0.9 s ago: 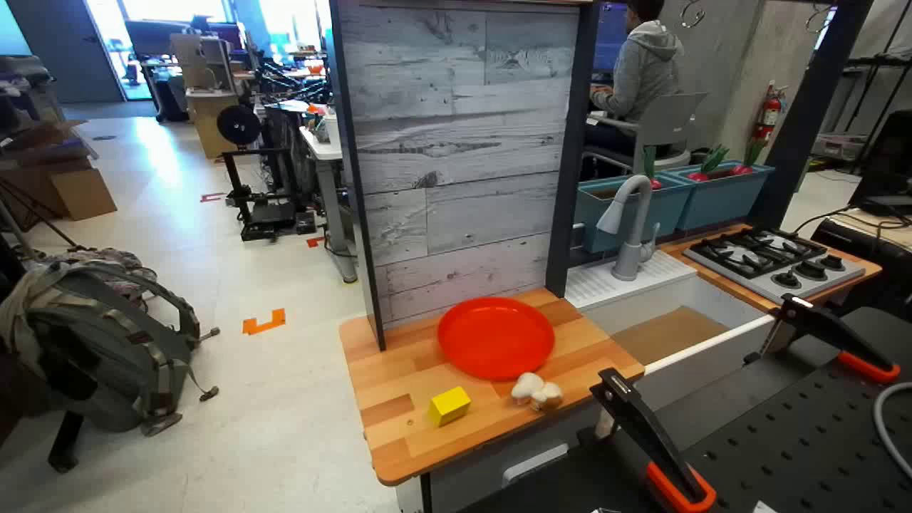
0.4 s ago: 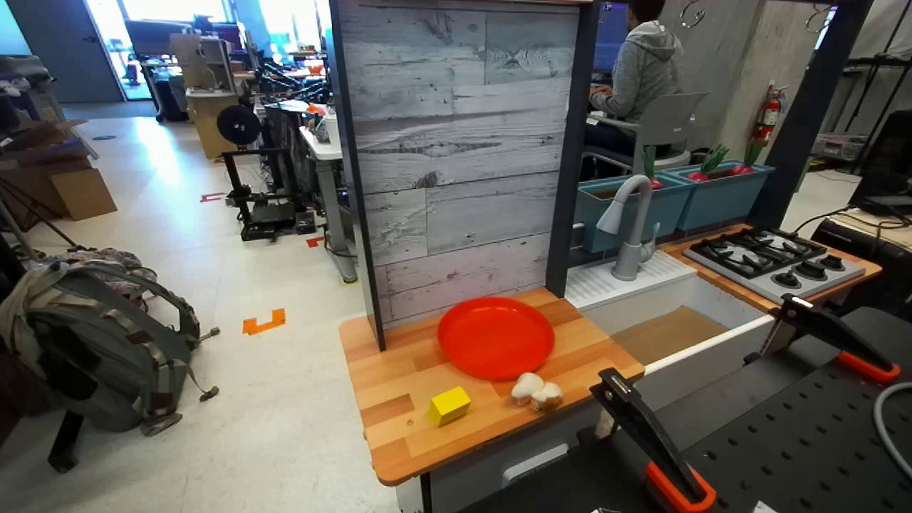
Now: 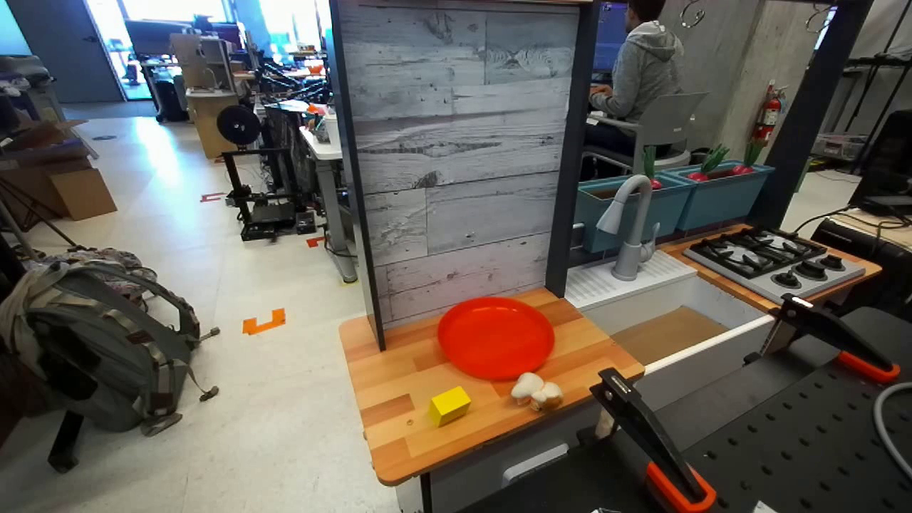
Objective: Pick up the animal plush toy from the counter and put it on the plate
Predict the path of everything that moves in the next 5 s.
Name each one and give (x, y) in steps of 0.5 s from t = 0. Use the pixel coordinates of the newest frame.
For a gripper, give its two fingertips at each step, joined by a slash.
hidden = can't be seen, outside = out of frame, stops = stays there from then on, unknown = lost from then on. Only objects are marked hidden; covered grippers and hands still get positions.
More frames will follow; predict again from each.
white and brown plush toy: (536, 392) (536, 392) (536, 392) (536, 392) (536, 392) (536, 392) (536, 392) (534, 392) (531, 393) (525, 357) (520, 314)
gripper: outside outside (552, 74)/(458, 89) (565, 194)/(489, 213) (572, 274)/(507, 292) (567, 341)/(505, 358) (558, 371)/(499, 386) (558, 387)/(504, 402) (535, 396)/(512, 403) (497, 391)/(491, 393) (477, 310)/(471, 311)

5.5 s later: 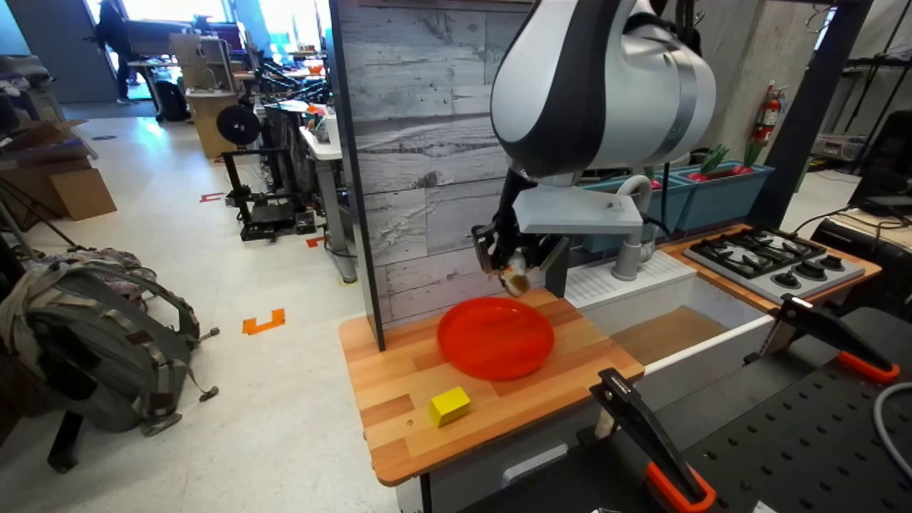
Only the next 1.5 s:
white and brown plush toy: (514, 275) (525, 286) (513, 302) (498, 318)
gripper: (507, 284)/(502, 284) (518, 297)/(512, 297) (507, 310)/(502, 310) (515, 315)/(485, 318)

